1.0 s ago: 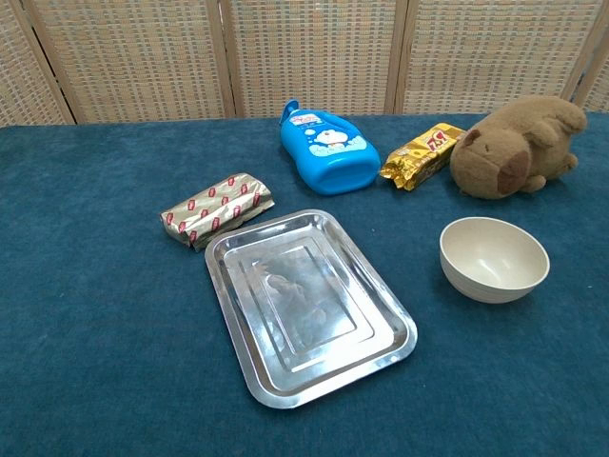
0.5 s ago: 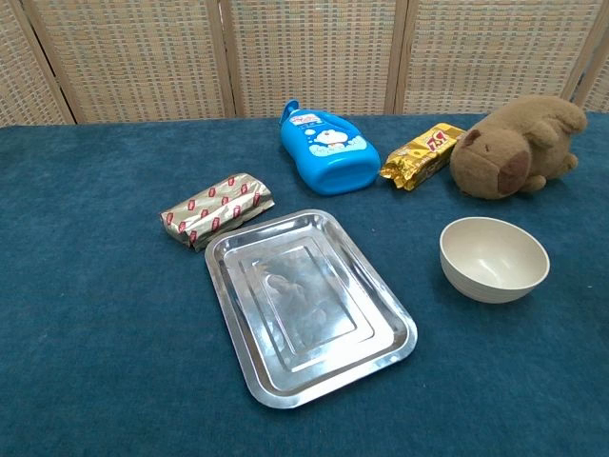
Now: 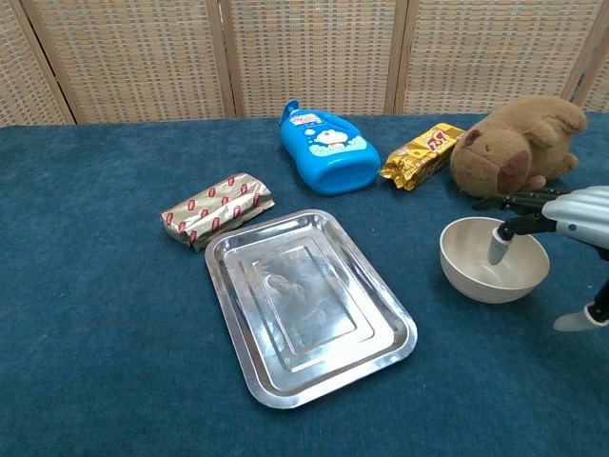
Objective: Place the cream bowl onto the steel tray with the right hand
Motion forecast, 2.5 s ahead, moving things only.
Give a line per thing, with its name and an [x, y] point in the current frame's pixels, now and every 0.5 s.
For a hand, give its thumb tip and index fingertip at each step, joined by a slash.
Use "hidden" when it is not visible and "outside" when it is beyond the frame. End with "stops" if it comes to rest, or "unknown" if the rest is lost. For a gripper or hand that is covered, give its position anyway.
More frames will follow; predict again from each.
cream bowl: [494, 259] [493, 258] [409, 214] [290, 259] [281, 284] [281, 285]
five-fingered robot hand: [558, 325]/[494, 261] [518, 298]/[513, 285] [444, 255]/[441, 240] [338, 285]/[333, 275] [344, 297]/[232, 227] [539, 218]/[462, 105]

